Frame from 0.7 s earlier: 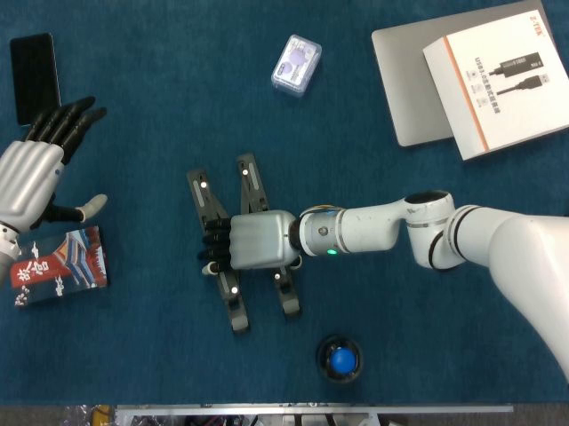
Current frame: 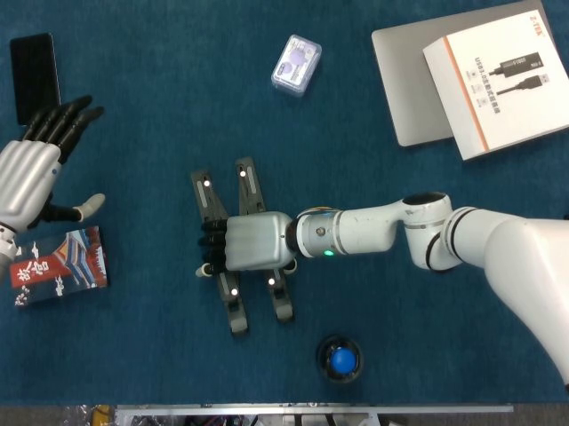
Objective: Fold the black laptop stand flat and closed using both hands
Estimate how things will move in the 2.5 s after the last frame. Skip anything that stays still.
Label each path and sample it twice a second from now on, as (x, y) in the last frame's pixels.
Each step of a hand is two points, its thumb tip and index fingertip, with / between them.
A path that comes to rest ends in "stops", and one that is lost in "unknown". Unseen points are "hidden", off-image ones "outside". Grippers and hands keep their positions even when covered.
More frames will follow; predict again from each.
black laptop stand: (242, 246) (252, 247) (259, 245) stops
left robot hand: (102, 196)/(102, 110) (104, 198)/(104, 113) (108, 199)/(109, 114) (106, 196)/(109, 111) (84, 180)/(84, 95) (54, 181)/(46, 97)
right robot hand: (285, 271)/(197, 273) (285, 272)/(196, 272) (290, 270)/(201, 268) (310, 241)/(230, 219) (402, 188)/(354, 125) outside

